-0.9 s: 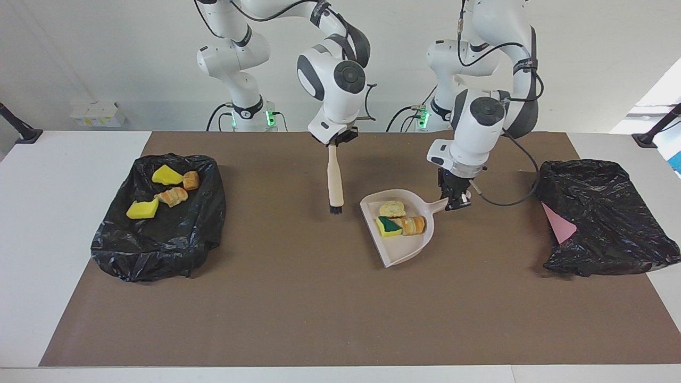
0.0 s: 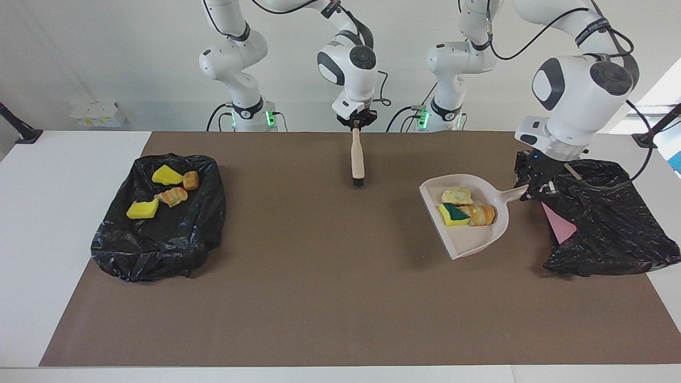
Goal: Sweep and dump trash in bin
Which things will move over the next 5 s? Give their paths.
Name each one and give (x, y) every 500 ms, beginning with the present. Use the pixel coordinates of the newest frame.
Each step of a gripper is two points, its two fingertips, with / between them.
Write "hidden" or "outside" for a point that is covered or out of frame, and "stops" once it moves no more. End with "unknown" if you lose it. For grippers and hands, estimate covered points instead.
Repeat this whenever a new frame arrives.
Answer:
pale pink dustpan: (467, 213) (526, 200) (581, 187) (610, 185) (632, 183) (652, 176) (619, 192) (569, 212) (515, 225) (456, 235) (407, 247)
yellow and green sponge: (453, 215) (513, 201) (568, 189) (584, 195) (577, 213) (581, 212) (581, 212) hidden hidden (581, 212) (581, 212)
golden croissant: (477, 215) (537, 203) (593, 189) (608, 191) (592, 200) (592, 207) hidden hidden (592, 207) stops
pale bread piece: (456, 196) (516, 185) (569, 172) (579, 175) (567, 188) (566, 188) (566, 188) hidden hidden (566, 188) (566, 188)
robot's left gripper: (518, 190)/(524, 199) (582, 181)/(589, 189) (639, 163)/(647, 171) (674, 154)/outside outside outside outside (612, 165)/(624, 172) (537, 176)/(549, 181) (455, 179)/(466, 181) (399, 199)/(409, 200)
robot's right gripper: (352, 130)/(359, 130) (351, 132)/(358, 132) (351, 133)/(360, 133) (349, 135)/(367, 135) (324, 155)/(352, 156) (272, 170)/(306, 167) (211, 145)/(249, 147) (188, 139)/(227, 144) (192, 137)/(230, 144) stops

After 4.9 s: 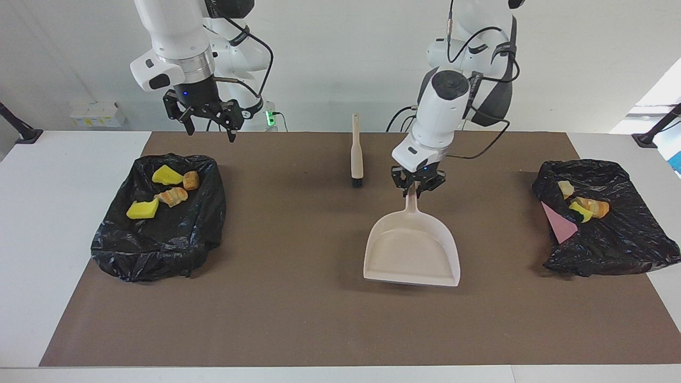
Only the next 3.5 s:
pale pink dustpan: (412, 246) (372, 258) (365, 261) stops
robot's left gripper: (407, 195)/(418, 196) (365, 213)/(374, 213) (356, 217)/(375, 217) (384, 220)/(414, 217) (442, 217)/(473, 214) (493, 198)/(527, 199) (509, 164)/(545, 166) (512, 148)/(550, 151)
robot's right gripper: (193, 133)/(231, 139) (184, 128)/(223, 134) (181, 127)/(219, 132) (178, 124)/(215, 128) (176, 124)/(213, 128) stops

